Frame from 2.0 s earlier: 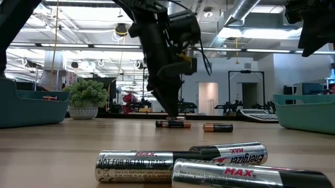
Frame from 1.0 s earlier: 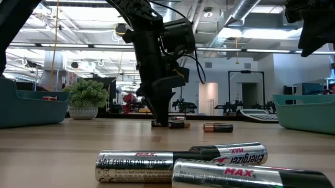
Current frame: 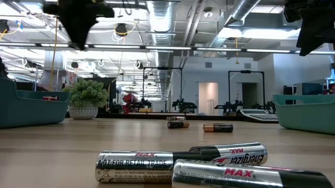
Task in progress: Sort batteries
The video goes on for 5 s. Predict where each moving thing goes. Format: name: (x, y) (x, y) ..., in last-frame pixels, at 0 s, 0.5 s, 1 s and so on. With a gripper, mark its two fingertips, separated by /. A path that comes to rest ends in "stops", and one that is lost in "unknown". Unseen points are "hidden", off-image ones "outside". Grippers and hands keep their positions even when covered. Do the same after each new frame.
black and silver battery: (77, 48) (32, 97) hidden hidden hidden hidden hidden hidden hidden hidden hidden
robot's left gripper: (78, 50)/(80, 50) (39, 106)/(42, 107) (26, 119)/(29, 119) (20, 116)/(31, 118) (48, 70)/(56, 70) (73, 54)/(77, 51) (76, 53)/(80, 50) (76, 54)/(81, 51) (77, 56)/(83, 54) stops
robot's right gripper: (299, 47)/(302, 55) (297, 46)/(300, 54) (296, 46)/(301, 54) (292, 49)/(300, 57) (277, 46)/(285, 54) (205, 17)/(210, 26) (174, 63)/(182, 67) (177, 101)/(182, 102) (179, 119)/(185, 119) (181, 120)/(182, 120) (195, 101)/(196, 101)

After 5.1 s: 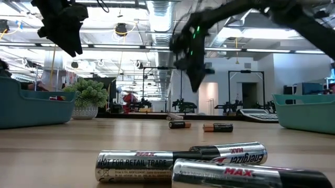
silver battery: (172, 116) (115, 119) (81, 120) (84, 120) (86, 120) (88, 120) stops
robot's left gripper: (77, 56)/(82, 54) (73, 48)/(78, 43) (71, 51)/(76, 47) stops
robot's right gripper: (195, 91)/(195, 91) (188, 64)/(188, 64) (186, 75)/(188, 76) (179, 81)/(181, 82) (173, 74)/(175, 75) (166, 97)/(176, 100) (167, 94)/(176, 96) (168, 111)/(179, 113) (172, 116)/(182, 118) (177, 107)/(184, 108) (167, 111)/(178, 113)

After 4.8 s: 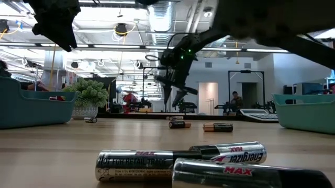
copper and black battery: (174, 118) (174, 118) (174, 118) (175, 118) (176, 118) (177, 118) (178, 118) (179, 118) (192, 118) (199, 87) (219, 50)
copper and black battery: (178, 118) (178, 118) (178, 118) (181, 118) (183, 118) (186, 119) (188, 119) hidden (211, 120) (218, 121) (228, 121)
robot's right gripper: (164, 104)/(172, 107) (169, 114)/(181, 117) (182, 117)/(193, 118) (172, 106)/(180, 108) (160, 113)/(167, 116) (178, 114)/(186, 118) (185, 111)/(191, 111) (189, 126)/(194, 126) (197, 124)/(197, 124) (203, 90)/(203, 90) (219, 44)/(219, 44)

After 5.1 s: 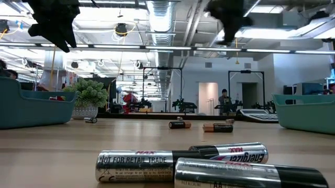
copper and black battery: (224, 44) (284, 77) hidden hidden hidden hidden hidden hidden hidden hidden hidden
copper and black battery: (230, 121) (238, 122) (243, 122) (248, 122) stops
robot's right gripper: (227, 43)/(227, 44) (289, 78)/(290, 78) outside outside (330, 112)/outside (273, 57)/(284, 62) (199, 53)/(206, 59) (167, 74)/(176, 78) (171, 108)/(183, 110) (177, 118)/(189, 120) (187, 123)/(188, 123)

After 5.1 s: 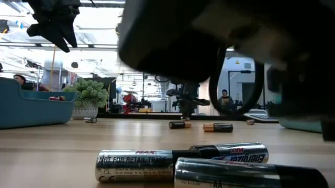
silver battery: (185, 119) (192, 107) (192, 44) (144, 32) (71, 46) (44, 77) hidden hidden hidden hidden hidden
robot's left gripper: (71, 51)/(77, 47) (70, 52)/(77, 47) (70, 51)/(77, 47) (71, 51)/(77, 47) (70, 52)/(76, 48) (70, 52)/(76, 48) (70, 52)/(76, 48) (70, 52)/(76, 48) (68, 52)/(74, 49) (69, 52)/(71, 48) (86, 44)/(87, 41)
robot's right gripper: (187, 123)/(189, 123) (193, 103)/(194, 104) (190, 40)/(191, 41) (146, 9)/(146, 10) (66, 40)/(67, 41) (36, 69)/(38, 70) (45, 90)/(47, 91) (51, 96)/(53, 98) (48, 93)/(55, 97) (96, 51)/(101, 58) (180, 71)/(180, 76)

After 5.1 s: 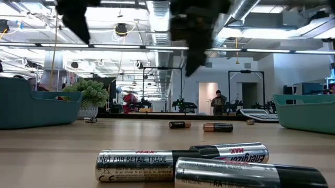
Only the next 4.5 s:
silver battery: (91, 120) (91, 120) (91, 120) (91, 120) (91, 120) (91, 120) (97, 120) (116, 102) (121, 66) (73, 67)
robot's left gripper: (91, 43)/(91, 40) (125, 48)/(125, 48) (125, 84)/(123, 85) (107, 103)/(103, 103) (99, 111)/(91, 110) (93, 121)/(84, 121) (98, 124)/(96, 124) (120, 110)/(119, 110) (128, 52)/(129, 52) (70, 74)/(73, 73)
robot's right gripper: (187, 70)/(187, 75) (232, 33)/(231, 41) (286, 45)/(286, 50) (276, 44)/(279, 49) (269, 46)/(272, 51) (266, 51)/(269, 55) (265, 52)/(268, 56) (265, 52)/(268, 56) stops

